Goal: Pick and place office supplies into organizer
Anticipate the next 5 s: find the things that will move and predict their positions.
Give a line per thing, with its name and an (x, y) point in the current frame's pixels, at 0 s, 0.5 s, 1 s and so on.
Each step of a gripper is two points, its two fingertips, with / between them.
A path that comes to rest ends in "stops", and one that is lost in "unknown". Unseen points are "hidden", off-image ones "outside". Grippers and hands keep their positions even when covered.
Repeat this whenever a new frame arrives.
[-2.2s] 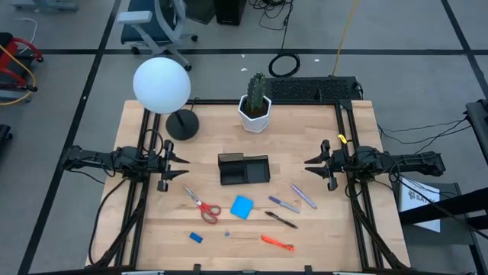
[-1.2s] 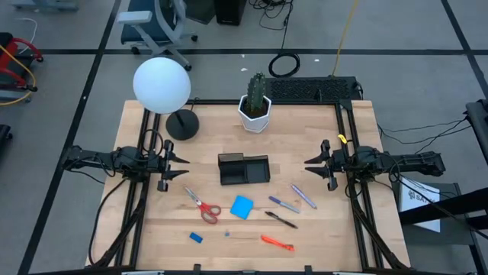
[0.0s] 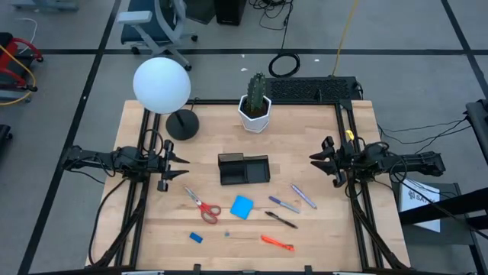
robot's right gripper: (311, 162)/(310, 157) (313, 155)/(312, 151) (308, 151)/(308, 146) (296, 149)/(297, 145) (294, 146)/(296, 142) (291, 150)/(293, 146) (288, 165)/(291, 161) (303, 173)/(306, 170) (297, 181)/(300, 177) (300, 192)/(303, 189) (299, 194)/(302, 191)

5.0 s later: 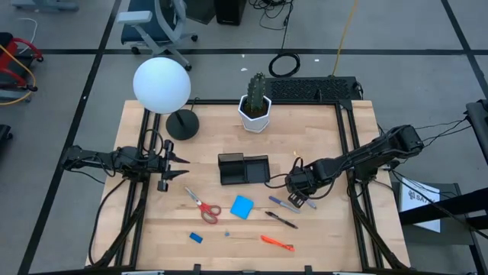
lavender marker: (303, 196) (303, 196) (304, 196) (301, 194) (285, 191) (265, 184) (250, 171) (247, 160) (243, 156) (236, 156) (236, 155)
robot's right gripper: (299, 194)/(302, 191) (302, 194)/(305, 191) (302, 193)/(303, 191) (302, 194)/(302, 193) (282, 195)/(282, 194) (262, 186)/(262, 186) (247, 170)/(247, 169) (246, 154)/(246, 153) (239, 151)/(239, 150) (234, 152)/(235, 151) (234, 152)/(235, 150)

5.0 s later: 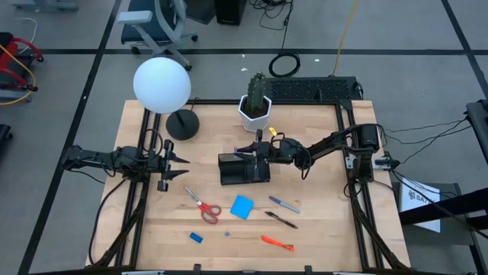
lavender marker: (236, 155) (236, 155) (235, 156) (231, 162) stops
robot's right gripper: (234, 152)/(235, 150) (234, 152)/(235, 149) (234, 152)/(235, 149) (234, 153)/(235, 148) (236, 155)/(237, 150) (249, 152)/(250, 148) (260, 155)/(261, 150) (269, 163)/(271, 159) (283, 186)/(285, 182) (291, 201)/(292, 196) (290, 204)/(292, 200)

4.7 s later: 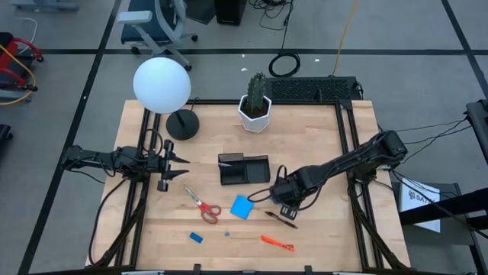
grey marker with blue cap: (284, 205) (284, 205) (284, 205) (284, 205) (284, 205) (284, 205) (284, 204) (284, 203) (284, 202) (284, 201) (275, 198)
robot's right gripper: (290, 202)/(292, 197) (288, 206)/(289, 202) (283, 207)/(285, 203) (274, 201)/(276, 197) (272, 203)/(273, 199) (274, 201)/(276, 197) (274, 203)/(275, 198) (274, 203)/(275, 200) (275, 202)/(275, 201) (273, 200)/(274, 199) (264, 200)/(264, 199)

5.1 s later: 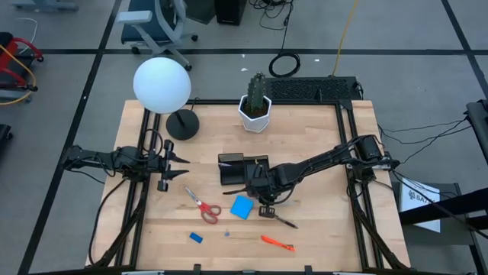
grey marker with blue cap: (273, 197) hidden (227, 184) (218, 175) (221, 161) (236, 154) (237, 152) (235, 155) (231, 161) stops
robot's right gripper: (261, 200)/(261, 199) (239, 192)/(239, 190) (219, 184)/(219, 183) (211, 174)/(211, 172) (216, 157)/(216, 155) (234, 150)/(234, 148) (235, 148)/(235, 146) (235, 149)/(235, 144) (235, 148)/(235, 144) (235, 152)/(236, 148) (240, 156)/(241, 152)

